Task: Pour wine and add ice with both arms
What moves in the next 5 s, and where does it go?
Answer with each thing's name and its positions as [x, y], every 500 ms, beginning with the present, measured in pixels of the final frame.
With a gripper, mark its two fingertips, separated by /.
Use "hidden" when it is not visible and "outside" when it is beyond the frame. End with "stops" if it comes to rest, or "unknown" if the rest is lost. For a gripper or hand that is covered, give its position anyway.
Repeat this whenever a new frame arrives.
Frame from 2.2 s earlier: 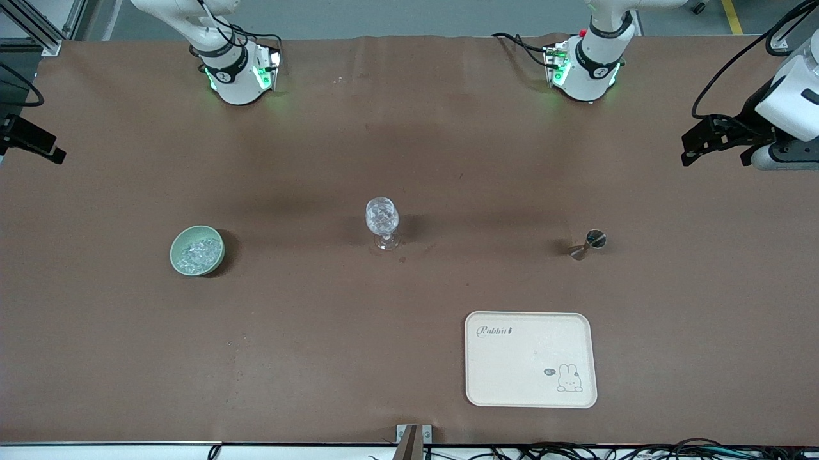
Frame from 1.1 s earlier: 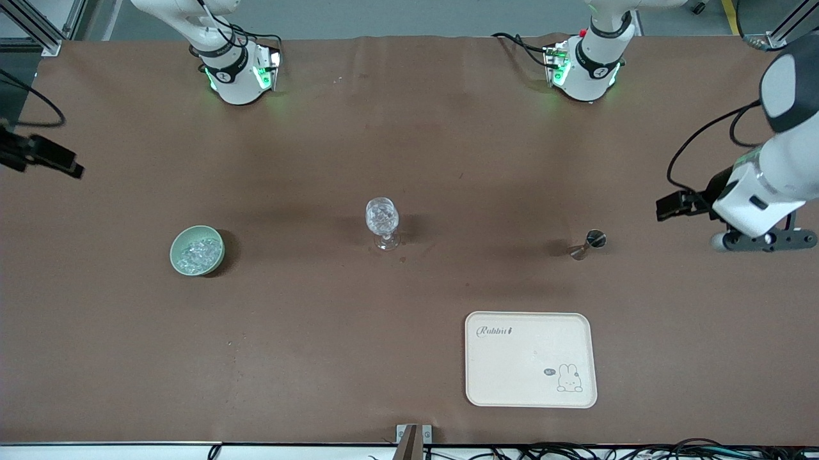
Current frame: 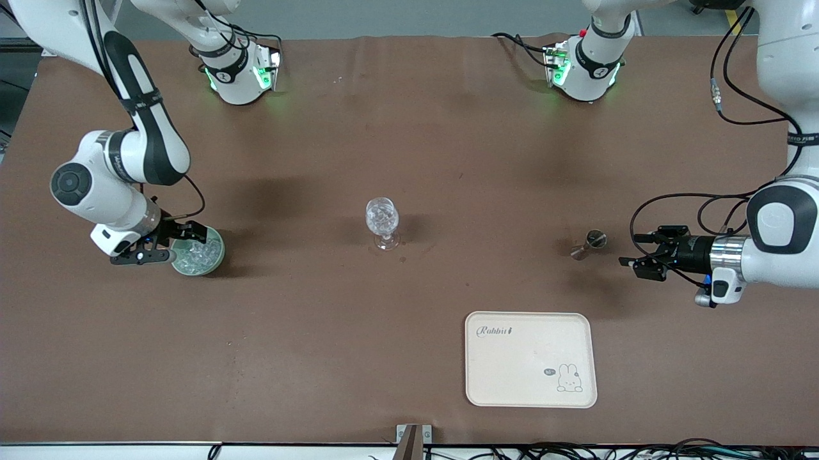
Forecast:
metal jigger: [589, 244] [589, 244] [589, 244] [589, 244] [589, 244] [589, 244] [589, 244] [588, 245] [575, 249] [538, 253] [485, 246]
robot's left gripper: [621, 261]/[634, 239] [609, 261]/[618, 241] [592, 262]/[597, 244] [586, 262]/[590, 243] [583, 256]/[587, 240] [582, 253]/[585, 241] [580, 251]/[583, 241] [580, 250]/[582, 243] [573, 256]/[575, 249] [535, 256]/[538, 248] [483, 257]/[486, 249]
robot's right gripper: [167, 243]/[201, 240] [184, 245]/[203, 243] [188, 247]/[206, 245] [191, 244]/[208, 242] [196, 244]/[204, 243] [191, 242]/[200, 241] [140, 239]/[151, 240] [63, 176]/[76, 178] [44, 159]/[58, 161] stops

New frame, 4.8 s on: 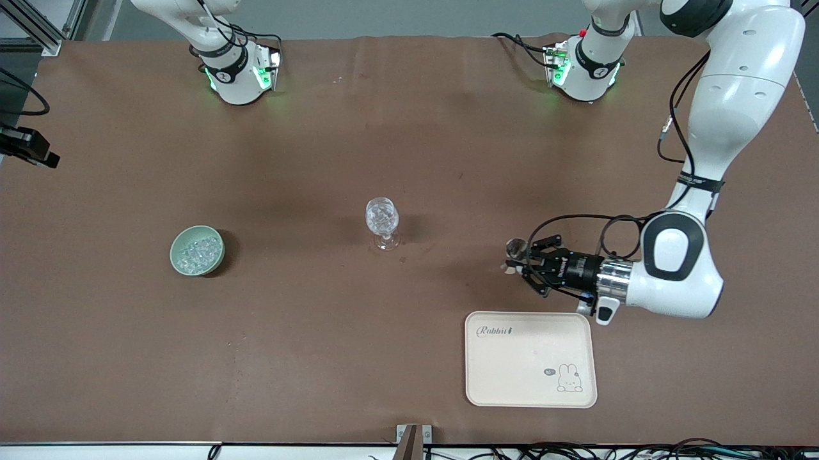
metal jigger: [513, 256] [454, 234] [413, 210] [397, 210] [397, 212] [397, 214] [403, 219] [404, 222] [404, 226] [399, 226] [395, 226]
robot's left gripper: [508, 262]/[511, 253] [448, 243]/[452, 234] [421, 222]/[425, 214] [408, 221]/[412, 213] [410, 225]/[414, 217] [407, 224]/[410, 216] [405, 224]/[410, 217] [406, 227]/[410, 220] [402, 228]/[407, 222] [399, 230]/[405, 225] [390, 226]/[396, 222]

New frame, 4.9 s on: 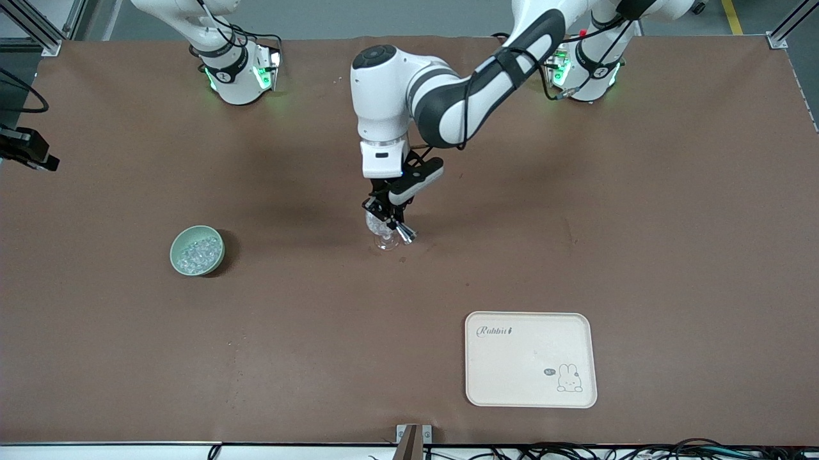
metal jigger: [394, 225] [396, 230] [428, 246] [476, 268] [518, 294] [559, 320] [569, 329] stops
robot's left gripper: [392, 227]/[398, 222] [392, 232]/[399, 227] [414, 243]/[419, 237] [485, 283]/[487, 274] [555, 319]/[554, 310] [567, 332]/[565, 323] [565, 336]/[562, 328] [563, 340]/[560, 328] [597, 350]/[590, 314] [660, 320]/[675, 294] [691, 288]/[732, 277]
robot's right gripper: [42, 164]/[55, 165] [42, 164]/[55, 165] [52, 165]/[66, 166] [165, 153]/[178, 154] [314, 173]/[325, 174] [376, 193]/[387, 194] [378, 200]/[388, 200] [376, 205]/[386, 205] stops

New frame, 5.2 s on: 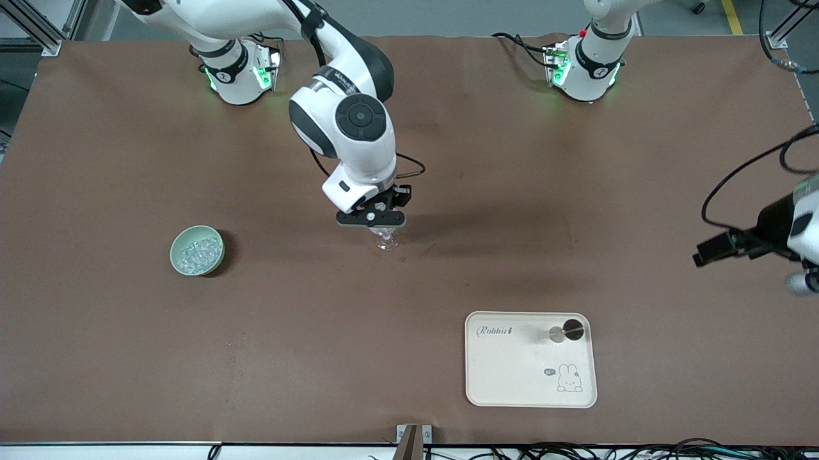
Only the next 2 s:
robot's left gripper: [697, 264]/[745, 256] [705, 205]/[764, 205] [705, 158]/[762, 158] [680, 141]/[736, 143] [678, 146]/[733, 147]
robot's right gripper: [368, 208]/[389, 208] [262, 203]/[309, 213] [144, 191]/[191, 212] [51, 168]/[102, 181] [9, 162]/[62, 172]

